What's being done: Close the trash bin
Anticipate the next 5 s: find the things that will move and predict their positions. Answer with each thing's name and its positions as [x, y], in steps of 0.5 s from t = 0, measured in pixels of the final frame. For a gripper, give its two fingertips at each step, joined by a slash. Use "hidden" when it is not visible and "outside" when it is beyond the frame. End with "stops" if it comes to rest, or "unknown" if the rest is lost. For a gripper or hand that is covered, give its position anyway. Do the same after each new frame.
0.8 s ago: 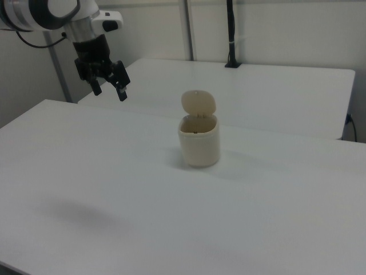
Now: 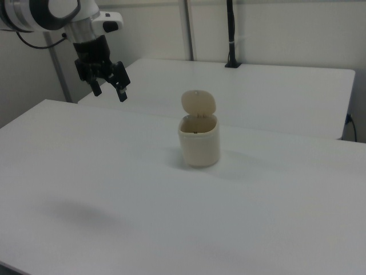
gripper: [124, 99]/[101, 95] [124, 99]/[101, 95] [124, 101]/[100, 96] [123, 101]/[99, 97] [136, 90]/[129, 88] [168, 74]/[167, 73] [186, 69]/[186, 69] [189, 74]/[189, 74] [196, 82]/[196, 82] [202, 85]/[202, 85] [203, 91]/[202, 91]

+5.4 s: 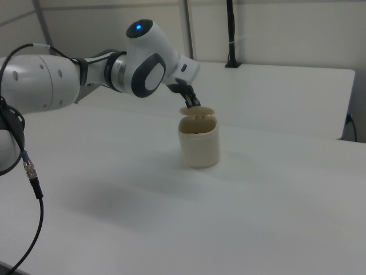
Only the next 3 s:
cream trash bin lid: [197, 111] [197, 116] [198, 120] [198, 124] stops
gripper: [199, 105]/[199, 105] [198, 125]/[198, 125] [198, 125]/[198, 125] [189, 117]/[185, 107] [148, 97]/[136, 81] [123, 97]/[102, 87] [128, 101]/[104, 96]

